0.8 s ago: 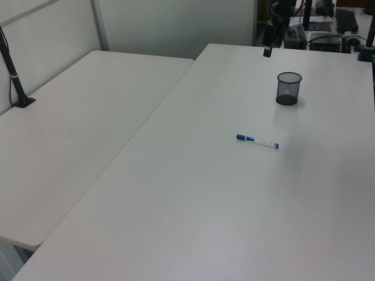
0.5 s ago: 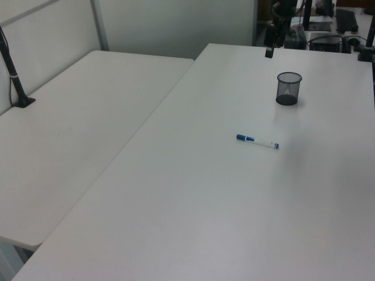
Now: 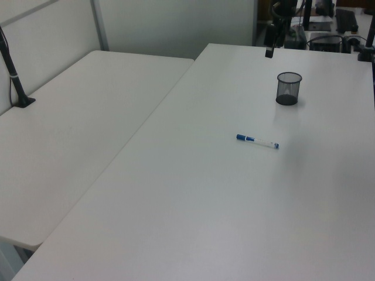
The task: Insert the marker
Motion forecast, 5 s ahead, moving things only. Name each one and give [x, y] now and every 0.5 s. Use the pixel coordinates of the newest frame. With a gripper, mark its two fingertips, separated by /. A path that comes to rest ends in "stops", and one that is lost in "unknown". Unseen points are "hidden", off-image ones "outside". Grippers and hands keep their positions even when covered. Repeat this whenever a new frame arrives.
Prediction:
blue and white marker: [258, 142] [258, 142] [258, 142] [258, 142] [258, 142] [258, 142] [258, 142] [258, 139] [262, 109] [269, 82] [277, 60]
gripper: [279, 46]/[269, 57] [278, 47]/[272, 58] [274, 62]/[271, 74] [253, 82]/[250, 95] [242, 103]/[236, 117] [242, 124]/[237, 135] [241, 133]/[237, 143] [239, 137]/[237, 140] [241, 108]/[239, 111] [253, 72]/[251, 75] [266, 46]/[263, 48]

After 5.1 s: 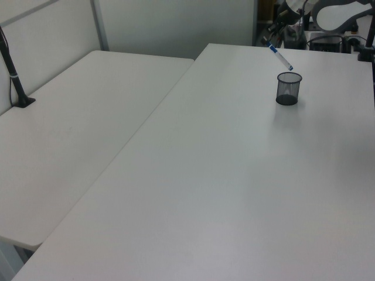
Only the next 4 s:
blue and white marker: [279, 56] [284, 52] [287, 64] [289, 74] [290, 82] [290, 85] stops
gripper: [266, 41]/[263, 42] [274, 35]/[271, 37] [274, 49]/[272, 51] [277, 60]/[275, 63] [279, 61]/[275, 65] [280, 51]/[273, 59] [280, 40]/[267, 49] [285, 28]/[268, 36] [289, 37]/[274, 46]

